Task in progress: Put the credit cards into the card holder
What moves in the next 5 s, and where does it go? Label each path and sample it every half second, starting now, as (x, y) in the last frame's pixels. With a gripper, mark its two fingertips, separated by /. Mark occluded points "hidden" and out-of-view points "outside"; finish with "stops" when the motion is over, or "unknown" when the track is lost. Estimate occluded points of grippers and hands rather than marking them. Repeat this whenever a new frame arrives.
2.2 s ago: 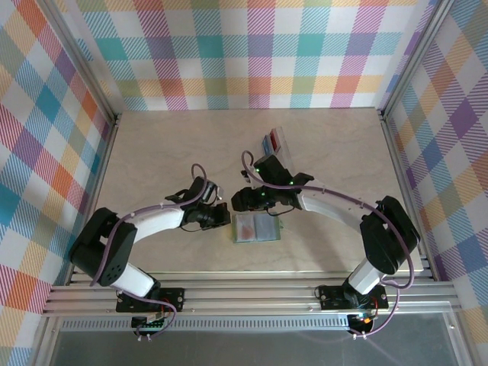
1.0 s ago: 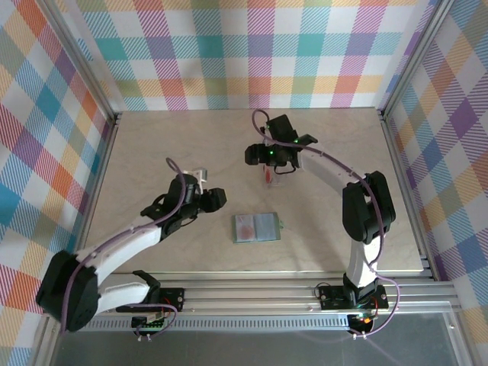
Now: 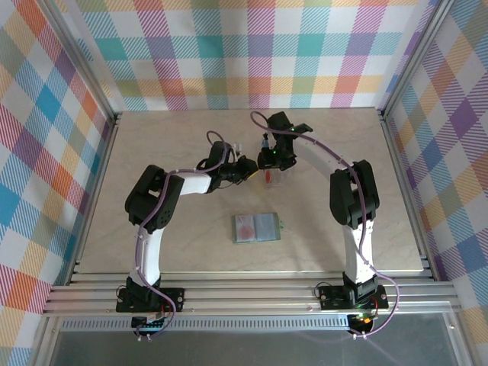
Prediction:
robot's right gripper: (263, 167)/(273, 166) (261, 171)/(271, 171) (260, 173)/(270, 172) (254, 173)/(264, 172) (254, 173)/(264, 173) (256, 170)/(263, 171) (258, 170)/(262, 171) (259, 169)/(261, 170) (263, 170)/(263, 170) (270, 167)/(270, 167) (274, 162)/(274, 162)

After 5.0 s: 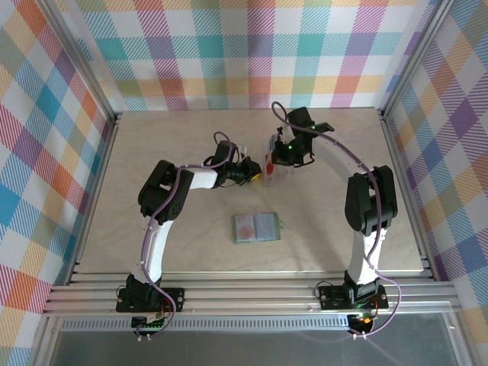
white card with red circles: (269, 165) (274, 165) (270, 184) (260, 216) (257, 223) (256, 224) (255, 225) (254, 225) (254, 224) (252, 227) (252, 228)
robot's left gripper: (262, 173)/(263, 172) (262, 166)/(263, 165) (248, 179)/(249, 179) (233, 203)/(236, 202) (236, 209)/(239, 208) (236, 210)/(239, 209) (236, 218)/(238, 217) (235, 220)/(237, 219) (233, 215)/(236, 214) (227, 220)/(228, 220) (229, 227)/(229, 227)
robot's right gripper: (274, 162)/(274, 162) (279, 159)/(279, 159) (274, 184)/(274, 185) (265, 217)/(265, 217) (262, 220)/(262, 220) (261, 221)/(261, 221) (259, 221)/(259, 221) (254, 223)/(258, 223) (256, 222)/(256, 222) (256, 226)/(257, 226) (257, 227)/(257, 227)

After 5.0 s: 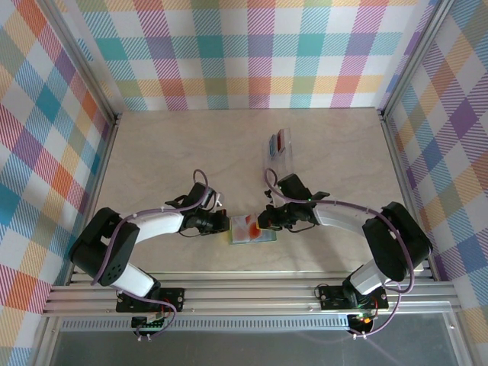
white card with red circles: (252, 228) (254, 229) (255, 232) (254, 232) (251, 231) (249, 229) (250, 226) (251, 225) (247, 225) (245, 227) (241, 230)
robot's right gripper: (257, 227)/(257, 227) (259, 228)/(259, 228) (261, 231)/(261, 232) (259, 232)/(259, 232) (257, 231)/(257, 231) (255, 228)/(255, 228) (258, 225)/(258, 225) (257, 224)/(258, 224) (253, 224)/(253, 224) (251, 228)/(251, 228) (247, 230)/(247, 230)

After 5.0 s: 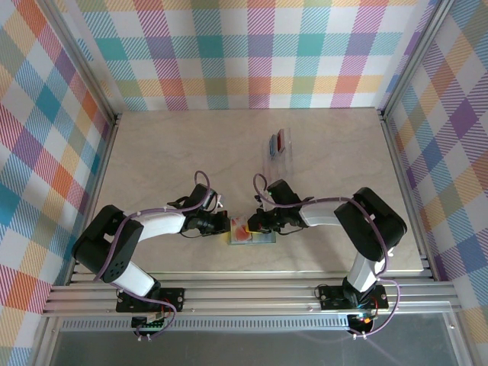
robot's right gripper: (247, 230)/(247, 230) (244, 231)/(245, 231) (243, 231)/(245, 231) (237, 230)/(246, 231) (248, 227)/(260, 226) (253, 221)/(263, 219) (257, 225)/(259, 224) (259, 223)/(259, 223) (252, 222)/(252, 222) (252, 223)/(259, 221) (257, 223)/(258, 223)

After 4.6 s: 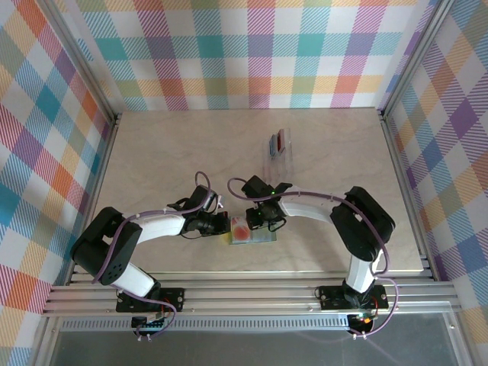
white card with red circles: (240, 230) (240, 230) (241, 228) (242, 228) (240, 226) (240, 226) (240, 226) (241, 227) (244, 229) (247, 231) (252, 236)
green card holder: (252, 230) (252, 230) (254, 226) (253, 222) (248, 216) (247, 215) (247, 215) (248, 217) (251, 220) (256, 224) (262, 230)
robot's left gripper: (230, 229)/(230, 229) (230, 229)/(230, 229) (232, 229)/(232, 229) (234, 229)/(234, 229) (230, 232)/(232, 232) (226, 228)/(228, 227) (225, 227)/(227, 226) (225, 227)/(227, 226) (224, 228)/(226, 227) (230, 229)/(232, 229) (242, 224)/(244, 223)
robot's right gripper: (253, 225)/(260, 223) (257, 223)/(257, 223) (246, 219)/(246, 219) (235, 221)/(240, 220) (224, 216)/(230, 216) (222, 209)/(231, 208) (247, 199)/(249, 199) (241, 220)/(247, 218) (238, 226)/(253, 221) (245, 226)/(260, 226) (252, 230)/(267, 234)

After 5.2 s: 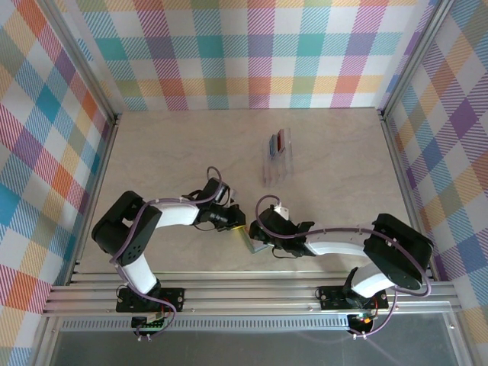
white card with red circles: (253, 236) (261, 238) stops
red credit card: (279, 142) (279, 142) (279, 142) hidden hidden hidden (261, 172) stops
robot's left gripper: (244, 225)/(246, 224) (252, 215)/(253, 214) (236, 199)/(239, 198) (227, 206)/(232, 205) (227, 206)/(232, 205) (228, 205)/(232, 204) (228, 206)/(232, 205) stops
robot's right gripper: (254, 230)/(269, 234) (263, 227)/(282, 231) (272, 183)/(287, 186) (262, 157)/(272, 157) (259, 168)/(269, 168) (256, 173)/(265, 172) (252, 172)/(260, 172) (253, 171)/(259, 171) (253, 170)/(258, 170) (257, 168)/(260, 168) (267, 167)/(267, 167)

